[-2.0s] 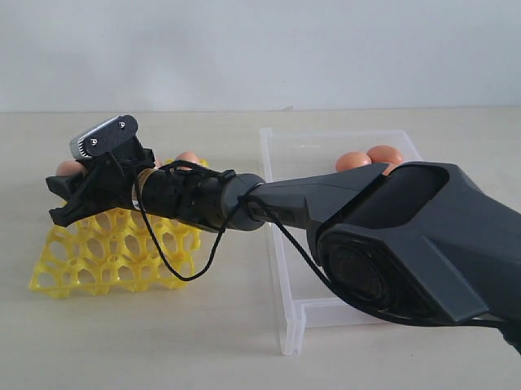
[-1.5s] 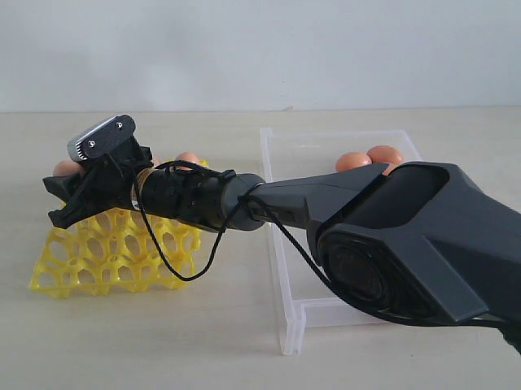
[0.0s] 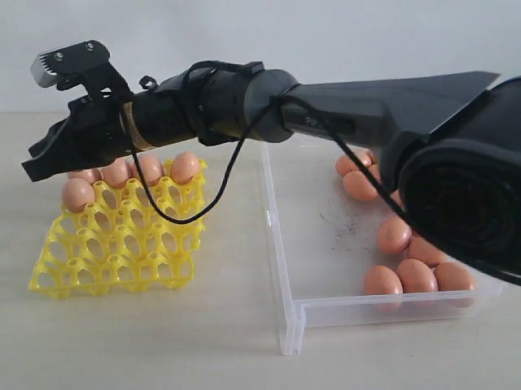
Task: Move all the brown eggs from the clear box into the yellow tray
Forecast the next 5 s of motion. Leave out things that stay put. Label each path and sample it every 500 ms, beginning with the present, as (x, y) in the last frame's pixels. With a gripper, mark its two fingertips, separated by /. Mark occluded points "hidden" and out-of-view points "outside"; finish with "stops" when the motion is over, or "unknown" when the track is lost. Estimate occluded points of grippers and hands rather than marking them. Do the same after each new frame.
brown egg: (361, 186) (361, 186) (361, 186) hidden (361, 186) (361, 187) (360, 187) (358, 185) (339, 182) (272, 197) (204, 212)
robot's right gripper: (37, 151)/(37, 151) (103, 178)/(103, 178) (202, 179)/(202, 179) (356, 216)/(356, 216) (357, 145)/(357, 145) (352, 169)/(369, 161) (335, 190)/(367, 174) (338, 196)/(363, 183) (313, 168)/(336, 159) (221, 150)/(236, 138) (120, 162)/(139, 147)

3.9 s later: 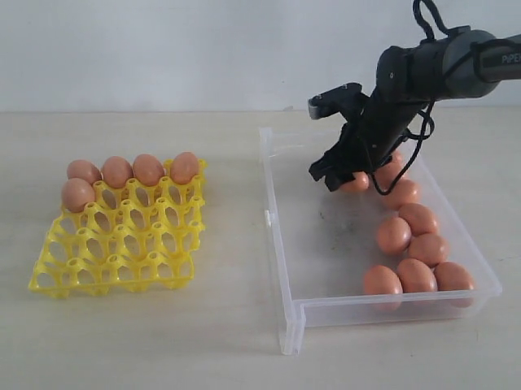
brown egg: (353, 180) (285, 194) (218, 209) (166, 205) (138, 172) (109, 140) (103, 144) (109, 166) (110, 172) (110, 174) (108, 176)
yellow egg tray: (120, 230) (120, 230) (120, 230) (120, 230) (120, 230) (120, 230) (120, 230) (127, 226) stops
robot's right gripper: (333, 187)/(355, 175) (231, 148)/(248, 139) (151, 158)/(173, 143) (234, 205)/(256, 185) (174, 100)/(207, 78) (66, 134)/(94, 115) (81, 143)/(106, 128) (91, 166)/(115, 153) (91, 173)/(115, 160) stops

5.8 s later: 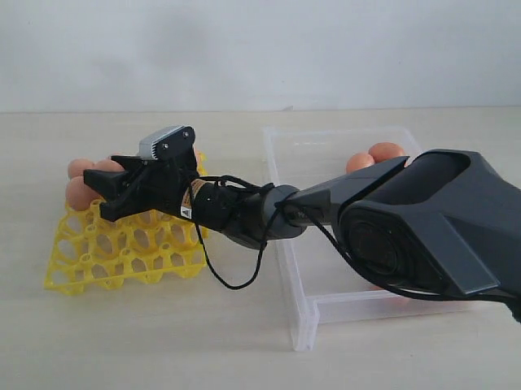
brown egg: (108, 175) (112, 185) (115, 188) stops
robot's right gripper: (90, 176)/(115, 163) (87, 178)/(119, 161) (97, 160)/(102, 157) (59, 106)/(59, 105) (59, 110)/(59, 110) (261, 110)/(261, 110) (398, 189)/(398, 189) (384, 176)/(384, 176) (387, 230)/(433, 227) (367, 215)/(412, 221) (362, 223)/(405, 228)

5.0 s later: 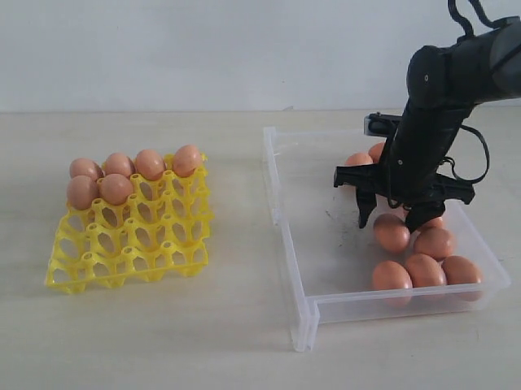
brown egg: (392, 232) (392, 233) (386, 224) (347, 168) (277, 140) (217, 101) (168, 118) (146, 149) (143, 157) (146, 164) (149, 169)
robot's right gripper: (362, 223)/(405, 228) (363, 227)/(404, 225) (371, 233)/(400, 229) (316, 149)/(343, 145) (262, 138)/(291, 128) (186, 85)/(218, 77) (152, 115)/(181, 99) (125, 143)/(148, 128) (129, 158)/(151, 144) (133, 162)/(155, 149) (136, 168)/(159, 156)

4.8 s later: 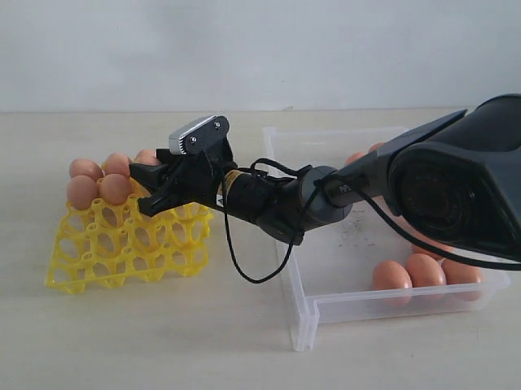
brown egg: (149, 169) (149, 169) (144, 175) (144, 178) (150, 182) stops
brown egg: (392, 282) (392, 282) (392, 282) (392, 282) (392, 282) (392, 282) (392, 282) (392, 282) (392, 282) (394, 283) (378, 255)
robot's right gripper: (136, 168)/(158, 155) (136, 168)/(159, 156) (132, 174)/(154, 160) (131, 177)/(152, 163) (132, 179)/(160, 163) (145, 126)/(146, 125) (230, 66)/(231, 66) (475, 91)/(476, 91) (385, 225)/(385, 225) (369, 283)/(404, 261) (364, 280)/(391, 263)

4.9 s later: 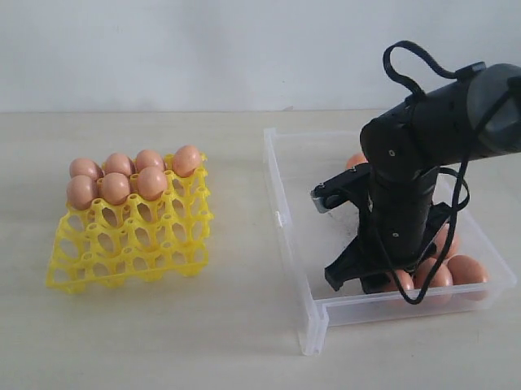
brown egg: (396, 284) (305, 138) (233, 136) (198, 150) (183, 162) (180, 166) (182, 167) (182, 177) stops
robot's right gripper: (371, 292)/(399, 274) (273, 127)/(303, 120) (206, 144)/(230, 128) (174, 153)/(194, 139) (159, 169)/(179, 154) (163, 167)/(184, 153) (166, 168)/(187, 155) (164, 170)/(189, 153) (148, 120)/(173, 106) (182, 125)/(182, 125) (299, 80)/(299, 80)

